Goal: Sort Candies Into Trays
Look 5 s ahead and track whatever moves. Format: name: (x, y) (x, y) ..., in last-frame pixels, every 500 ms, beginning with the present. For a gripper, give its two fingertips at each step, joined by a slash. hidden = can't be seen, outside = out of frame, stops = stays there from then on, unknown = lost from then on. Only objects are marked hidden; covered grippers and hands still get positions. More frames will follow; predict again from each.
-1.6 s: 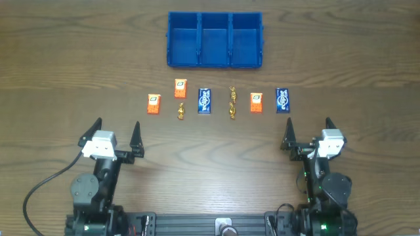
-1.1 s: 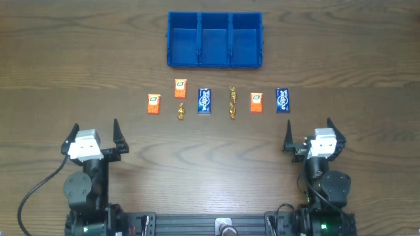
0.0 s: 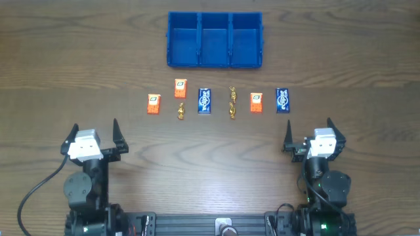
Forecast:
robot's left gripper: (82, 119)/(120, 117) (82, 119)/(120, 117) (82, 119)/(120, 117) (83, 119)/(120, 117) (89, 106)/(128, 108) (122, 84)/(155, 88) (138, 91)/(167, 94) (146, 92)/(175, 95) (143, 97)/(171, 99) (146, 98)/(169, 99) (147, 98)/(168, 99)

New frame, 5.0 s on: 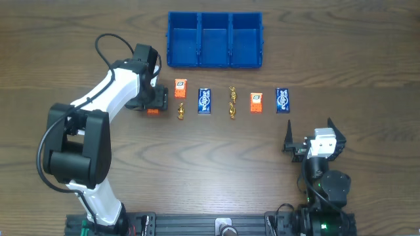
orange Tic Tac box: (154, 104) (153, 104) (153, 104) (152, 104) (152, 98) hidden hidden hidden hidden (182, 53) (182, 53)
robot's left gripper: (147, 98)/(168, 99) (149, 99)/(166, 100) (152, 99)/(163, 100) (153, 99)/(162, 99) (164, 67)/(174, 68) (184, 14)/(195, 15) (185, 25)/(196, 26) (179, 26)/(189, 26) (179, 27)/(189, 28) (171, 27)/(200, 28) (171, 36)/(201, 38)

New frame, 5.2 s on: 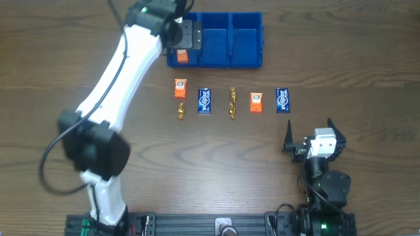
robot's left gripper: (169, 32)/(201, 33) (172, 56)/(203, 59) (170, 77)/(199, 79) (173, 82)/(200, 84) (171, 81)/(197, 82) (172, 84)/(196, 85) (178, 84)/(190, 84) (179, 85)/(189, 85) (187, 28)/(198, 29) (183, 29)/(194, 30) (181, 30)/(192, 31)

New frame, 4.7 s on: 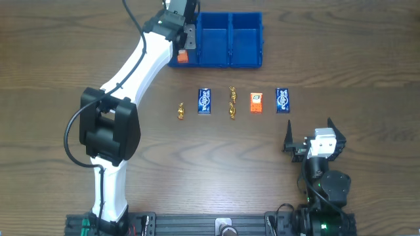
robot's left gripper: (180, 31)/(190, 31) (182, 31)/(192, 31) (177, 31)/(198, 31) (174, 26)/(202, 27) (224, 54)/(254, 59) (245, 89)/(271, 93) (250, 96)/(275, 98) (251, 98)/(272, 99) (254, 97)/(268, 99) (256, 97)/(266, 98) (254, 95)/(265, 97)

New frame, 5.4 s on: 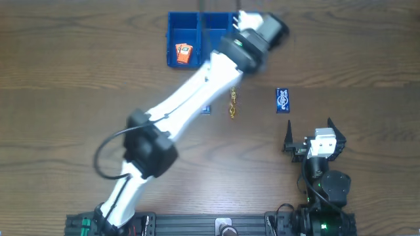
orange Tic Tac box: hidden hidden (186, 36) (184, 40) (182, 41) stops
robot's left gripper: (245, 48)/(257, 49) (177, 7)/(190, 5) (186, 23)/(197, 22) (185, 30)/(196, 29) (182, 31)/(193, 30) (182, 28)/(194, 27) (181, 28)/(196, 27) (166, 9)/(200, 4) (111, 58)/(151, 55) (90, 100)/(130, 104) (102, 114)/(138, 120)

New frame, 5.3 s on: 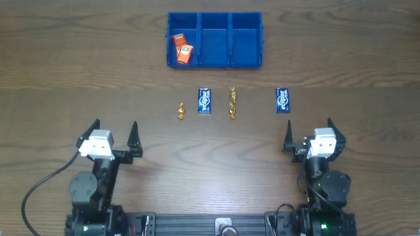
robot's right gripper: (290, 121)/(327, 118) (290, 121)/(327, 118) (290, 121)/(327, 118) (292, 118)/(330, 115) (290, 87)/(326, 86) (275, 100)/(305, 102) (270, 101)/(299, 102) (270, 98)/(299, 99) (272, 100)/(296, 101) (278, 100)/(292, 101) (279, 100)/(291, 101)

